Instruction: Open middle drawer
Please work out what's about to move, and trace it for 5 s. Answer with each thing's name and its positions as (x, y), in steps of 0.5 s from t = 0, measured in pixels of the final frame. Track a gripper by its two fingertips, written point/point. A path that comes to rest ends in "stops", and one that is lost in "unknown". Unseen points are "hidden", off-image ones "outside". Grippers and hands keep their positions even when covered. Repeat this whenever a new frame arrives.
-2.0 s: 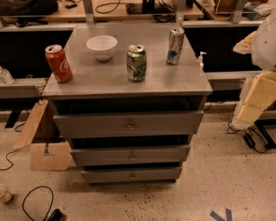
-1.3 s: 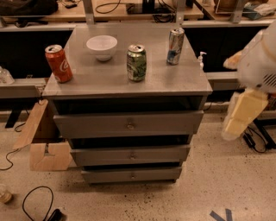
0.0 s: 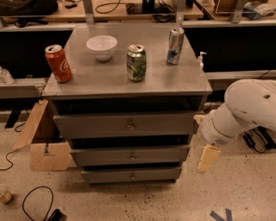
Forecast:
robot gripper: (194, 117)/(201, 172) (181, 130)/(188, 181) (169, 141)/(176, 185) (164, 144)/(173, 186) (163, 144)/(172, 186) (163, 142)/(171, 181) (163, 141)/(171, 178) (163, 146)/(167, 171) (164, 155)/(165, 160) stops

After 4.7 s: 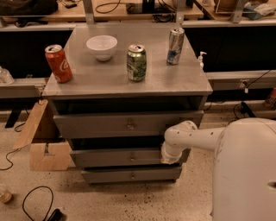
robot gripper: (164, 155)/(165, 161) (164, 156)/(165, 161) (164, 157)/(165, 161) (164, 157)/(165, 161) (164, 157)/(165, 161) (164, 154)/(166, 167) (164, 151)/(166, 173) (164, 147)/(168, 180) (162, 145)/(167, 183) (160, 146)/(165, 183) (161, 153)/(163, 177)

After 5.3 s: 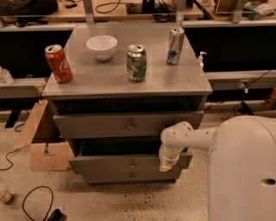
grey drawer with round knob: (131, 154) (131, 157) (131, 158) (131, 159) (131, 160) (131, 161) (131, 162) (131, 165) stops
robot gripper: (161, 159)/(163, 170) (162, 163)/(163, 168) (162, 165)/(163, 170) (162, 166)/(163, 171) (162, 166)/(163, 171) (162, 168)/(164, 173) (163, 171)/(165, 175) (162, 174)/(164, 180) (162, 175)/(163, 183) stops

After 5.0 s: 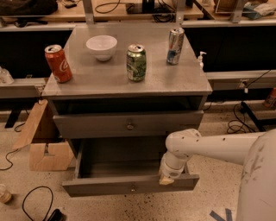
robot gripper: (161, 175)/(163, 183) (161, 175)/(163, 183) (160, 173)/(163, 186) (159, 163)/(167, 197) (161, 160)/(168, 190) (164, 161)/(167, 175) (166, 158)/(167, 163) (165, 158)/(166, 162) (164, 158)/(166, 162) (163, 163)/(165, 167) (162, 172)/(164, 176)

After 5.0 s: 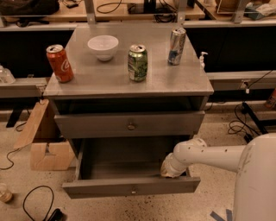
grey drawer with round knob: (132, 167) (132, 172) (132, 177) (132, 180) (133, 183) (133, 185) stops
robot gripper: (162, 172)/(164, 176) (161, 179)/(163, 183) (160, 186)/(162, 189) (159, 194)/(161, 198) (158, 203)/(160, 207) (157, 210)/(158, 214) (156, 215)/(157, 219) (162, 201)/(164, 205) (173, 180)/(175, 184) (189, 164)/(192, 169) (205, 153)/(208, 160)

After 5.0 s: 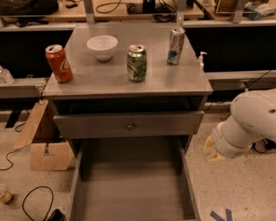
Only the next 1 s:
robot gripper: (205, 153)/(208, 160) (208, 146)/(212, 153) (208, 147)/(212, 154)

